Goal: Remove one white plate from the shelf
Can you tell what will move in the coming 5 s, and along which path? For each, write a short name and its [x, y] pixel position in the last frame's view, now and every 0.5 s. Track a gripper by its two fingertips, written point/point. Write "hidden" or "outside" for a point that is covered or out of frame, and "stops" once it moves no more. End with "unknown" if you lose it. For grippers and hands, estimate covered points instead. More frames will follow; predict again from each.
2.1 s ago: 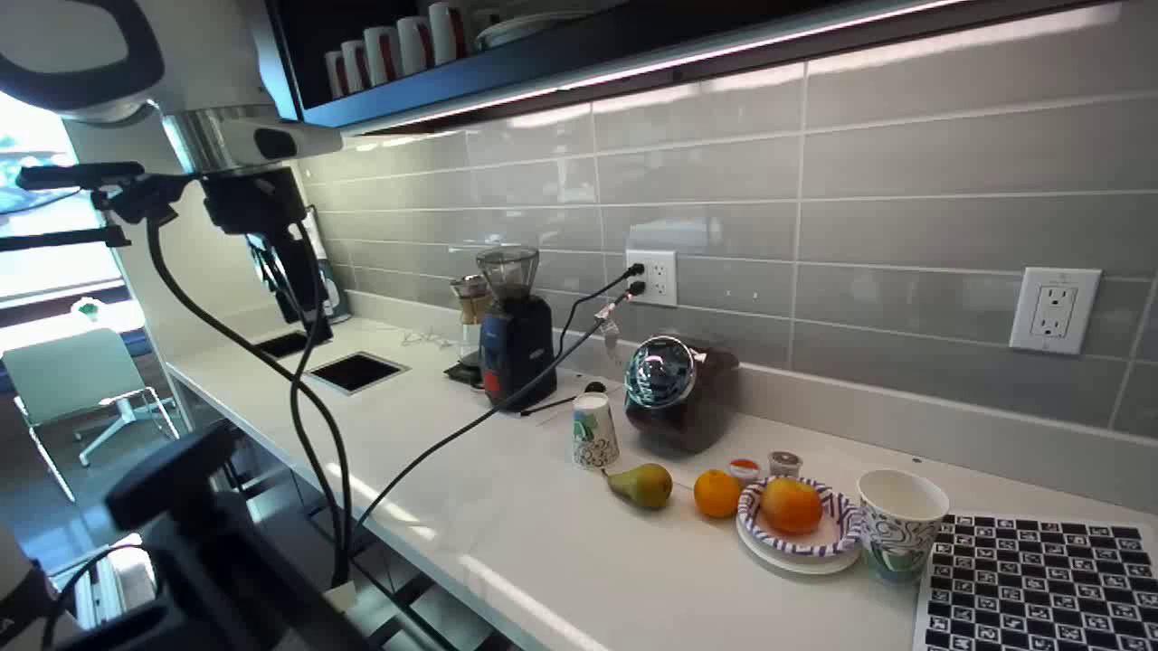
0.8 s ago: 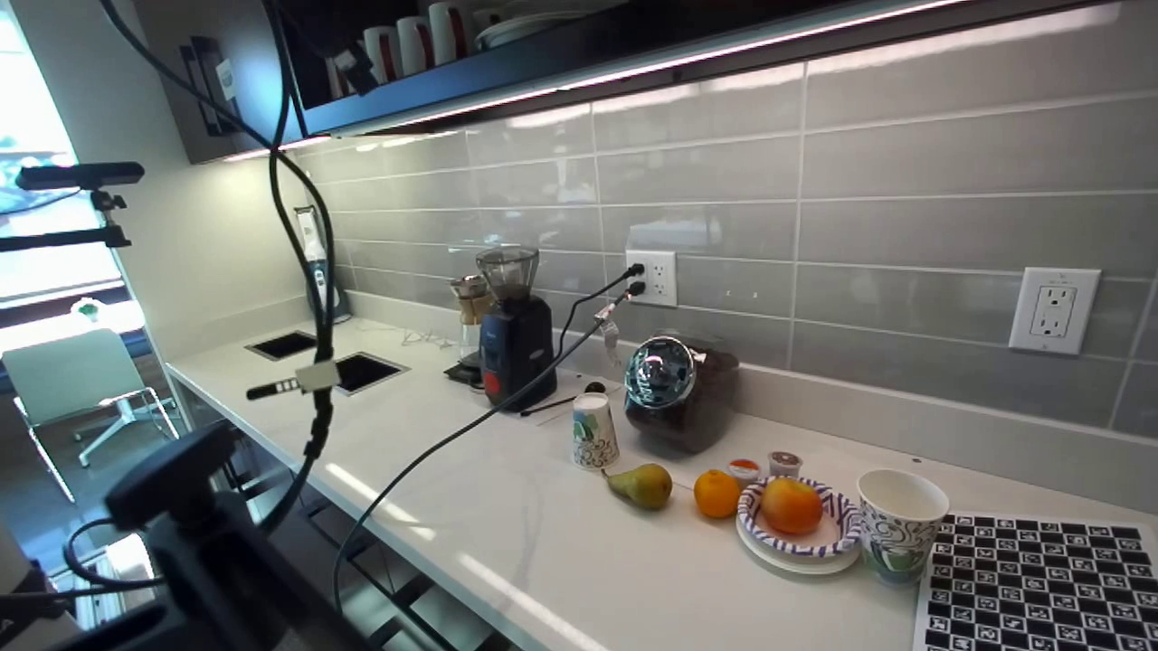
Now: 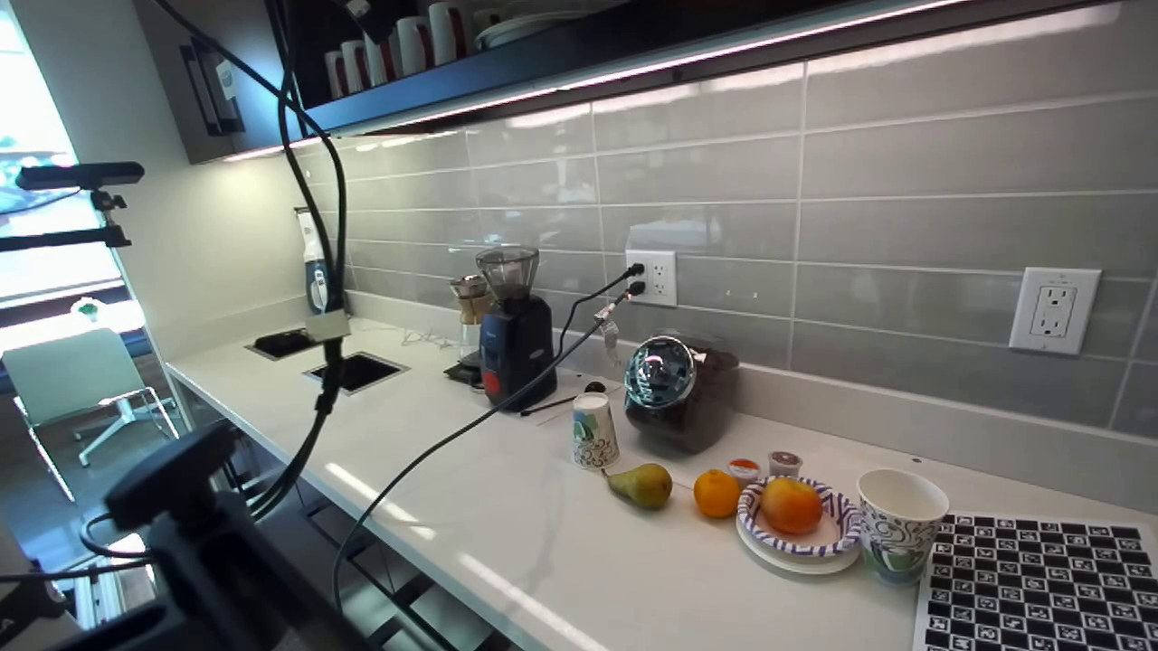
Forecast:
gripper: [386, 36]/[382, 23] [386, 36]/[382, 24] [390, 31]/[368, 36] outside/[374, 29] outside/[398, 32] [439, 3]/[406, 51] [464, 7]/[436, 64] outside/[439, 51] outside/[451, 42] outside/[463, 42] outside/[470, 40]

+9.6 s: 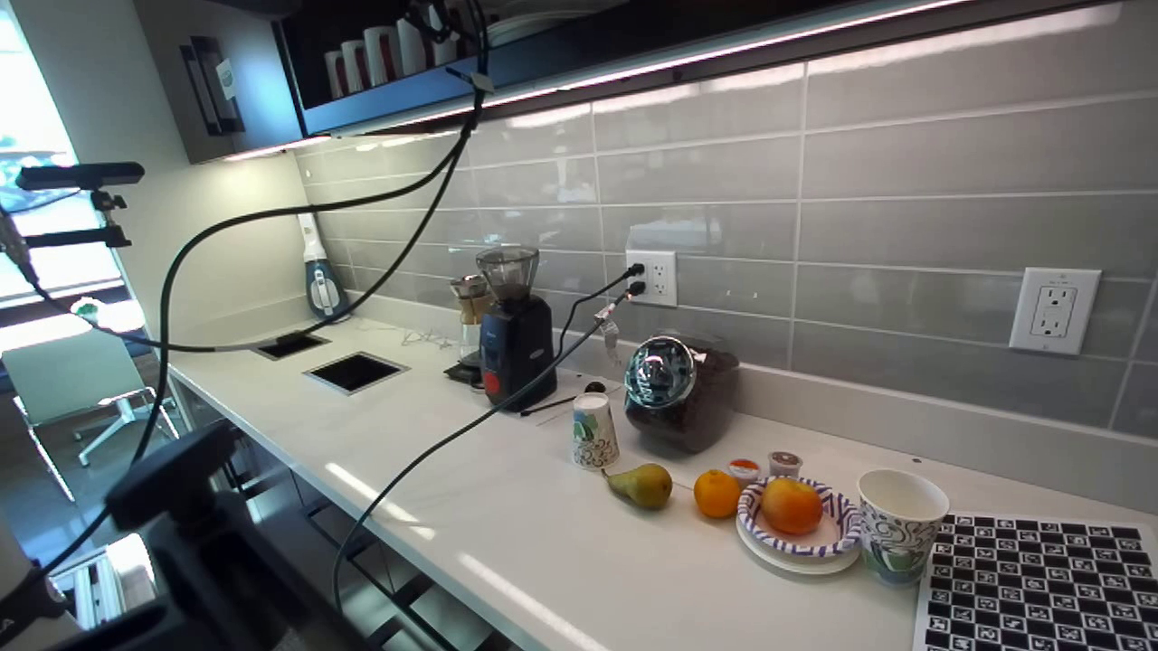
white plate: [539, 20] [541, 18] [546, 16] [552, 14] [558, 9] [562, 4] hidden hidden hidden hidden hidden
gripper: outside/[480, 36] outside/[484, 35] outside/[491, 26] outside/[501, 25] outside/[509, 11] outside/[531, 32] outside/[536, 15] outside outside outside outside

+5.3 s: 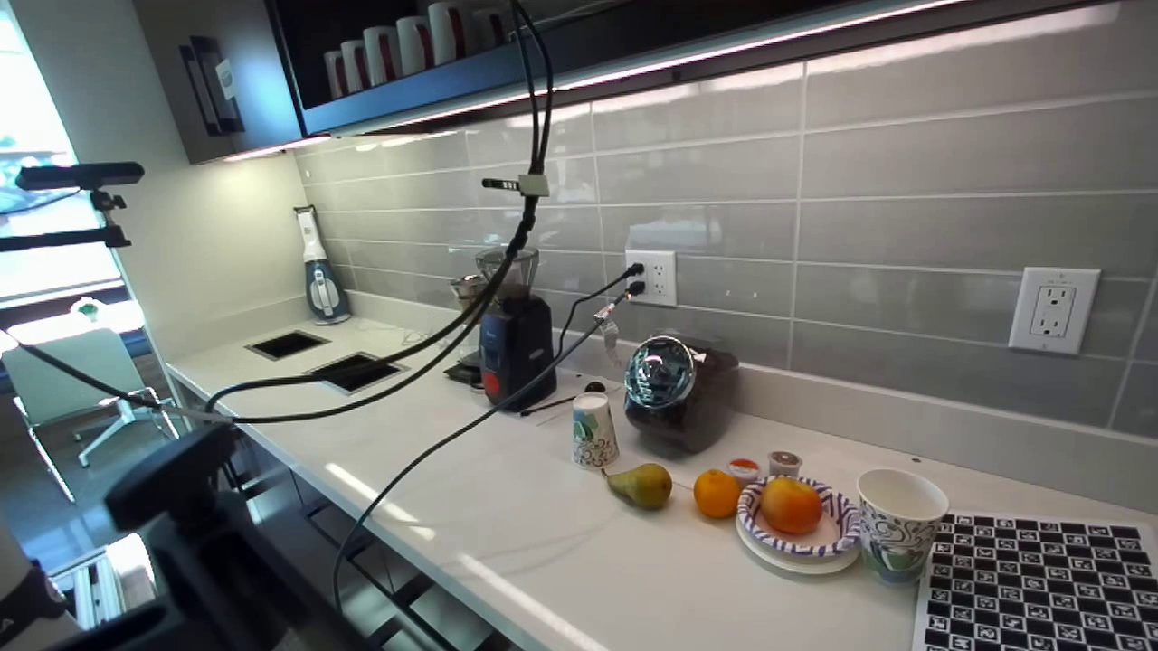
white plate: hidden hidden hidden hidden hidden hidden hidden hidden hidden [472, 12] [441, 57]
gripper: outside outside outside outside [632, 6]/[601, 2] outside outside outside outside outside [452, 52]/[451, 51]

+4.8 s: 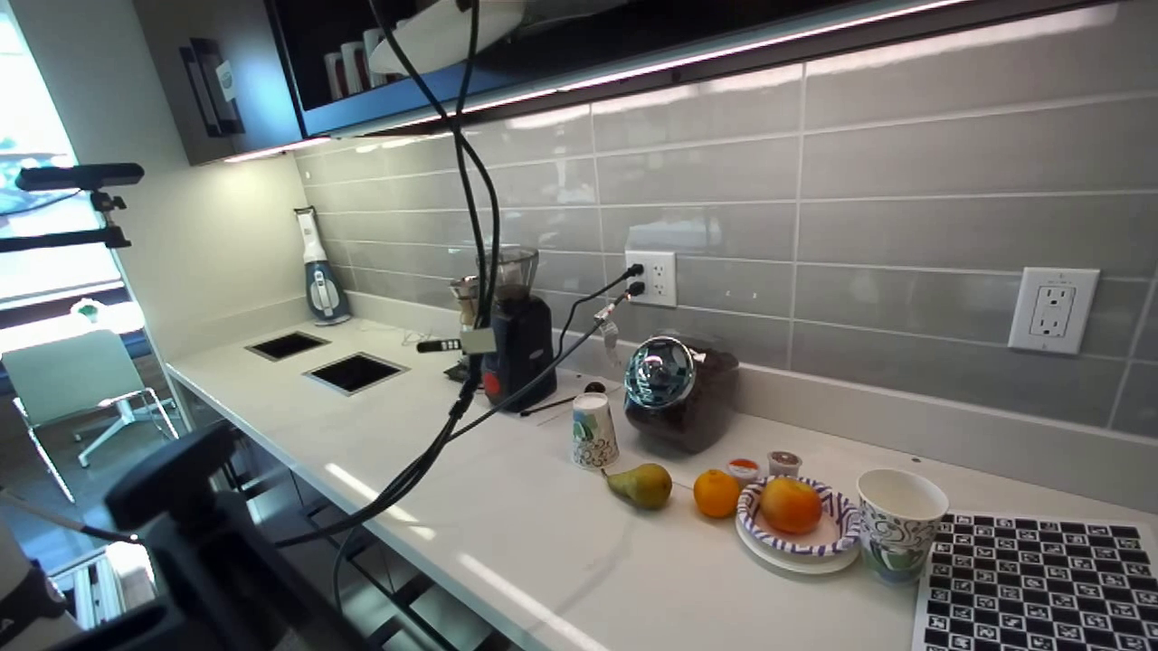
white plate: [449, 31] [428, 97] [457, 195] [490, 296] [521, 398] [524, 426] [518, 465] [518, 532] stops
gripper: [469, 8]/[468, 7] [444, 77]/[443, 76] [448, 78]/[447, 76] [500, 261]/[500, 260] [525, 409]/[525, 407] [530, 437]/[529, 435] [520, 496]/[520, 494] [538, 541]/[538, 536] [537, 538]/[533, 492] [551, 526]/[543, 450] [537, 499]/[518, 436]

